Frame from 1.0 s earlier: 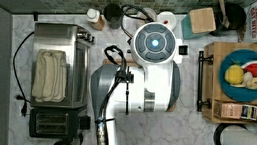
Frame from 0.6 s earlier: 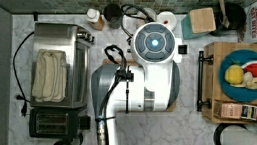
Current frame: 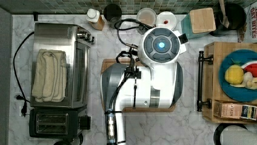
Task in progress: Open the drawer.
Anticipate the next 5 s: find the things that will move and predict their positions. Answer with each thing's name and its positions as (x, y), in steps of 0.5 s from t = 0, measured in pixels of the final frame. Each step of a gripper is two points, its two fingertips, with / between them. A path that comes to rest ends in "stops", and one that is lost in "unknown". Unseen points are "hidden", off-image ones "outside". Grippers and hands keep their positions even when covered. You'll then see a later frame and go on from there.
gripper: (161, 61)/(140, 53) (181, 62)/(160, 59) (208, 63)/(187, 60) (210, 72)/(190, 69) (209, 75)/(189, 73) (208, 70)/(189, 69) (209, 73)/(190, 71) (210, 73)/(193, 70) (204, 75)/(187, 72) (204, 76)/(187, 74) (201, 76)/(185, 74)

